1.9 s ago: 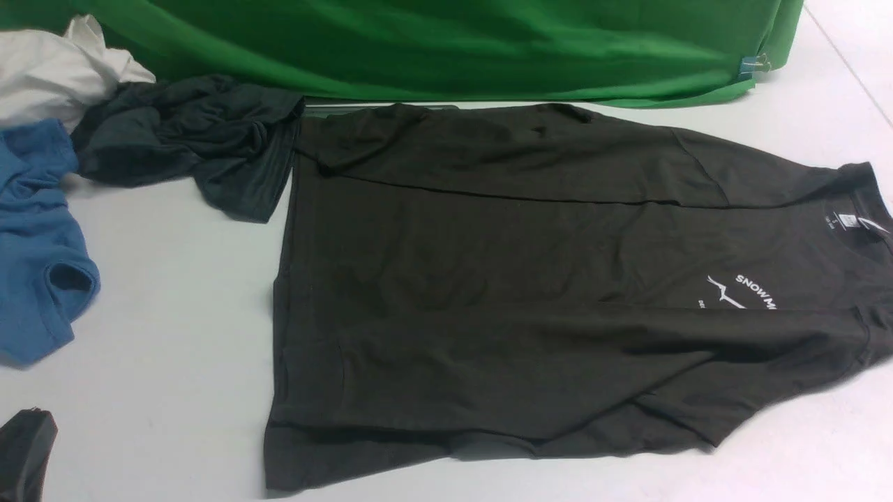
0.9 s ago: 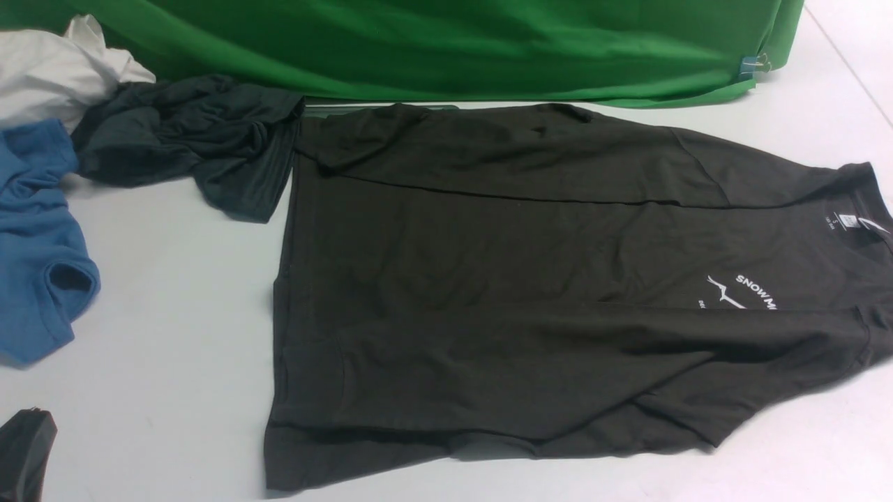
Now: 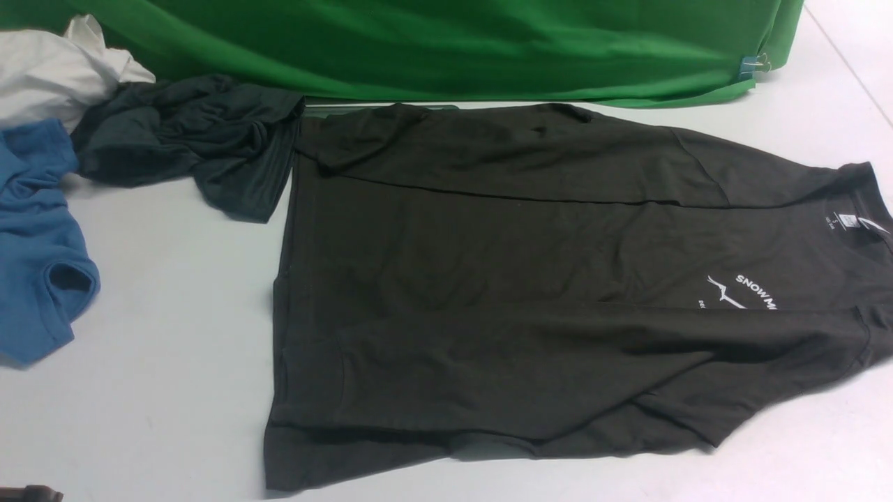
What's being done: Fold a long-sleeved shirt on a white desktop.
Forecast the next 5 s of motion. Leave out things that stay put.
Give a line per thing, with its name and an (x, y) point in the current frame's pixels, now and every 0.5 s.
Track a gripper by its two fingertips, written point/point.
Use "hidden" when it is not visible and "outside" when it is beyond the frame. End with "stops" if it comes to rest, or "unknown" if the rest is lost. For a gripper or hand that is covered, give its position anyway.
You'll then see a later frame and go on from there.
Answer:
robot's left gripper: outside outside outside (292, 173)/(295, 174) (327, 231)/(330, 232) (258, 328)/(282, 326) (278, 369)/(320, 369) (291, 349)/(317, 349) (303, 355)/(307, 355) (310, 240)/(315, 240) (304, 157)/(309, 158)
robot's right gripper: outside outside outside outside (783, 209)/(814, 207) stops

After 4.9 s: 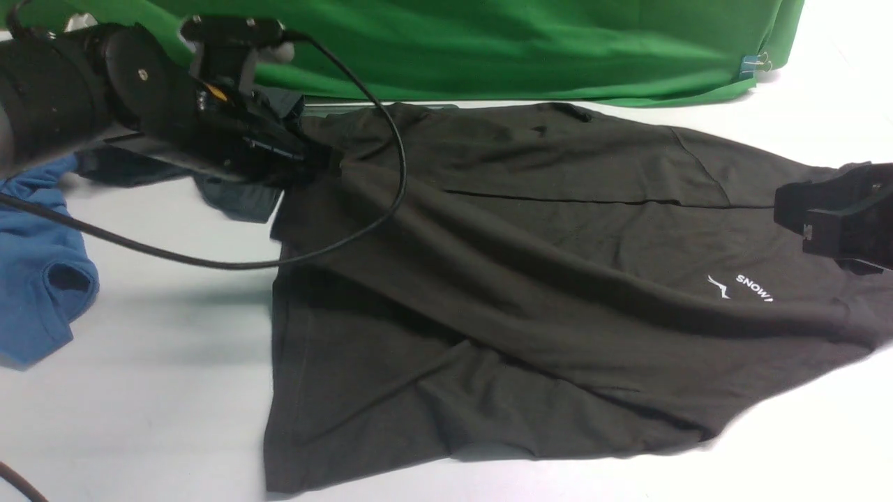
robot's left gripper: (303, 169)/(308, 170) (311, 195)/(322, 196) (269, 156)/(335, 149) (310, 139)/(360, 127) (297, 146)/(335, 138) (295, 148)/(331, 140) (302, 146)/(317, 143) (301, 119)/(303, 119) (299, 121)/(312, 119) (301, 129)/(340, 129) (319, 135)/(327, 135)
robot's right gripper: (781, 203)/(812, 201) (781, 203)/(812, 201) (777, 221)/(821, 213) (755, 166)/(800, 155) (711, 178)/(753, 170) (708, 173)/(750, 166) (707, 173)/(749, 167) (707, 175)/(749, 170) (708, 191)/(749, 185) (706, 200)/(747, 195) (706, 206)/(748, 201)

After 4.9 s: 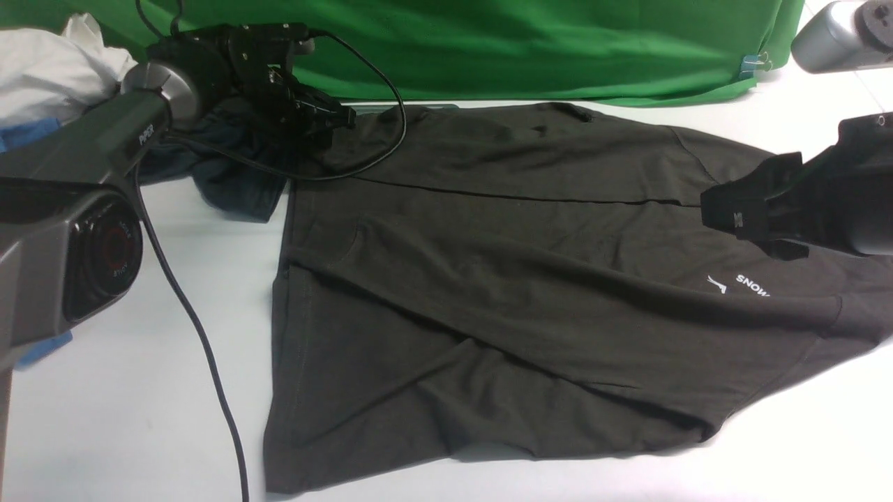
robot's left gripper: (316, 136)/(328, 136) (329, 124)/(332, 124) (323, 125)/(327, 126) (277, 65)/(281, 66) (288, 132)/(292, 132) (283, 178)/(288, 178) (280, 289)/(302, 288) (219, 348)/(281, 344) outside/(318, 489) (286, 496)/(290, 495) (210, 455)/(213, 454)
robot's right gripper: (706, 205)/(748, 200) (707, 211)/(748, 206) (707, 211)/(748, 206) (706, 205)/(748, 199) (705, 190)/(747, 183) (705, 187)/(747, 180) (705, 173)/(747, 166) (705, 169)/(747, 162) (706, 146)/(748, 140) (704, 185)/(746, 178) (711, 356)/(748, 339)

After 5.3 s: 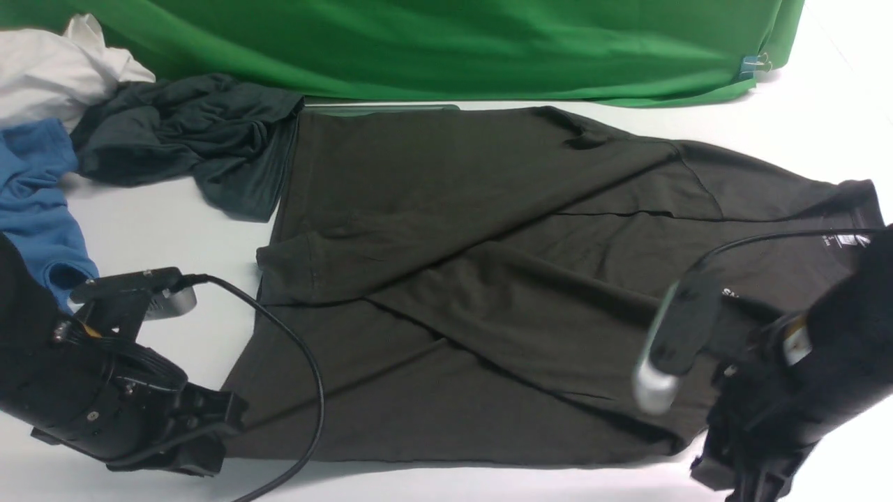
black long-sleeved shirt: (541, 294) (541, 294) (542, 295) (545, 308) (551, 340) (551, 296) (549, 272) (547, 258) stops
robot's left gripper: (209, 458)/(212, 458) (213, 447)/(217, 447) (215, 446)/(218, 446) (211, 443)/(215, 444) (157, 451)/(161, 451) (224, 224)/(227, 224) (281, 139)/(288, 139) (258, 140)/(317, 146) (279, 136)/(321, 159) (321, 126)/(324, 156) (341, 173)/(341, 198)
robot's right gripper: (699, 475)/(715, 429) (673, 478)/(672, 412) (664, 463)/(664, 400) (692, 454)/(693, 445) outside/(733, 492) (674, 252)/(676, 244) (599, 163)/(603, 156) (589, 147)/(632, 108) (592, 113)/(627, 84) (590, 125)/(624, 98) (588, 129)/(622, 102)

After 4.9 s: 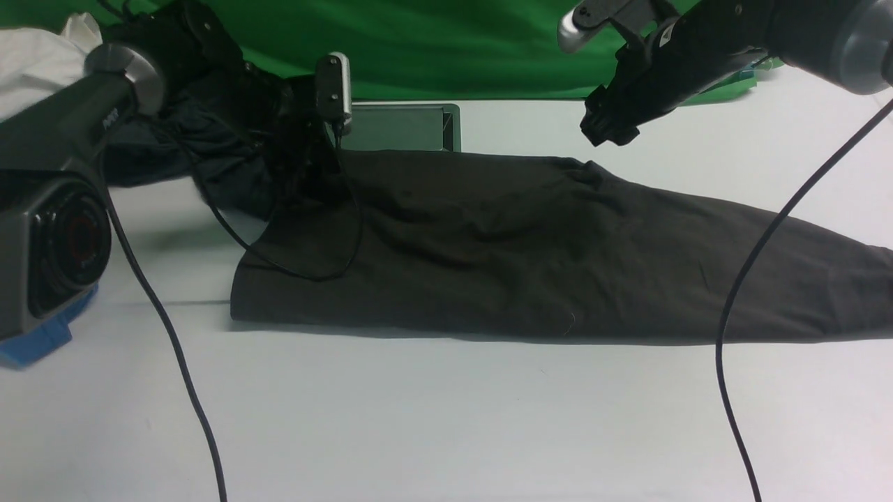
black long-sleeved shirt: (547, 258) (547, 258) (545, 253) (544, 251) (544, 250) (544, 250) (543, 247) (543, 247) (543, 247) (545, 244) (549, 232)
robot's left gripper: (338, 168)/(337, 195) (347, 180)/(347, 183) (352, 127)/(353, 129) (352, 131)/(353, 134) (353, 133)/(354, 135) (352, 124)/(353, 127) (352, 114)/(353, 117) stops
robot's right gripper: (588, 129)/(622, 102) (587, 129)/(622, 103) (600, 132)/(630, 100) (592, 195)/(614, 163) (595, 176)/(600, 169) (607, 118)/(609, 116) (588, 178)/(611, 151) (603, 128)/(623, 95) (591, 170)/(602, 138) (592, 176)/(594, 171) (605, 112)/(607, 107)

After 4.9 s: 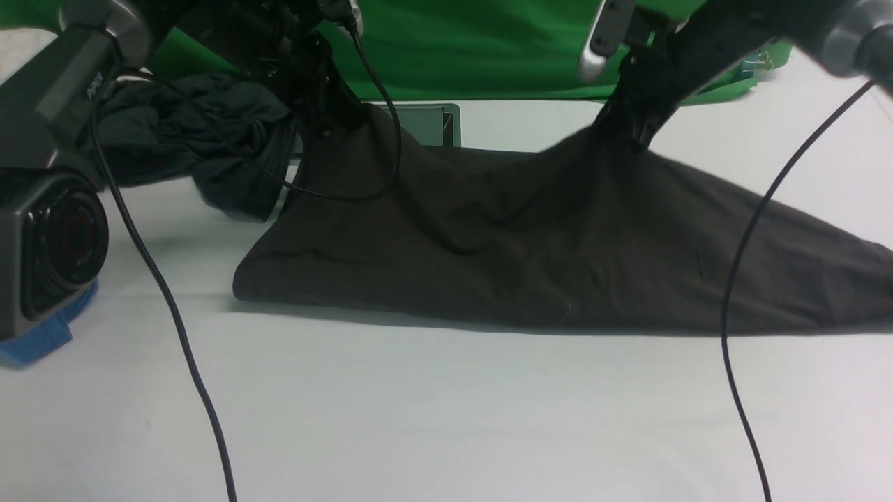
black long-sleeved shirt: (548, 238) (551, 206) (555, 220) (555, 220) (555, 220) (554, 222) (546, 225) (520, 236) (472, 252) (513, 244) (600, 247)
robot's left gripper: (359, 114)/(360, 116) (340, 98)/(342, 101) (346, 123)/(352, 131) (232, 19)/(283, 28) (208, 184)/(258, 148) (276, 263)/(322, 223) (264, 270)/(314, 237) (245, 292)/(252, 289) (116, 334)/(125, 330) (276, 102)/(282, 99) (762, 257)/(771, 259)
robot's right gripper: (599, 132)/(601, 127) (640, 98)/(643, 94) (624, 147)/(634, 139) outside outside/(767, 2) (657, 100)/(696, 98) (658, 97)/(696, 95) (655, 112)/(692, 109) (690, 150)/(730, 146) (703, 123)/(744, 120) (776, 81)/(825, 74)

